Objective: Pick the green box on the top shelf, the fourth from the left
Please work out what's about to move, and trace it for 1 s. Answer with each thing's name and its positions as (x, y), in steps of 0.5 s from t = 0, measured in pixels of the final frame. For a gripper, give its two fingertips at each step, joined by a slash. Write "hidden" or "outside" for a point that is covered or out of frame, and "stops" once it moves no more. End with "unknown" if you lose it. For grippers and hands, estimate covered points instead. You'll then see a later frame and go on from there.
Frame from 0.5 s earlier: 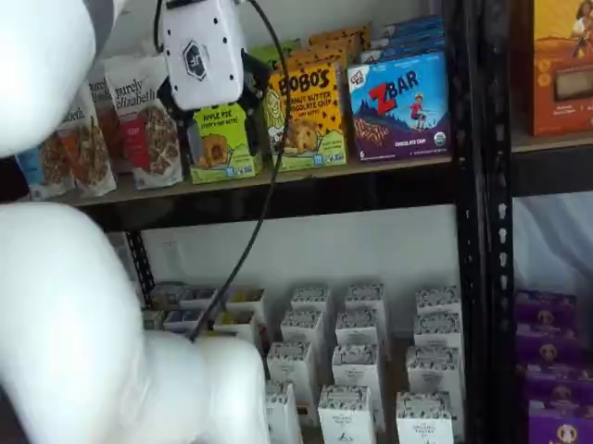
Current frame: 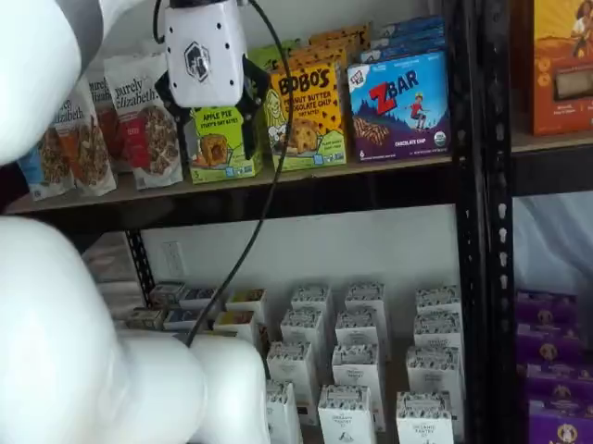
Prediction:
white gripper with black fingers: (185, 166)/(248, 158) (183, 155)/(244, 147) (186, 136)/(239, 129)

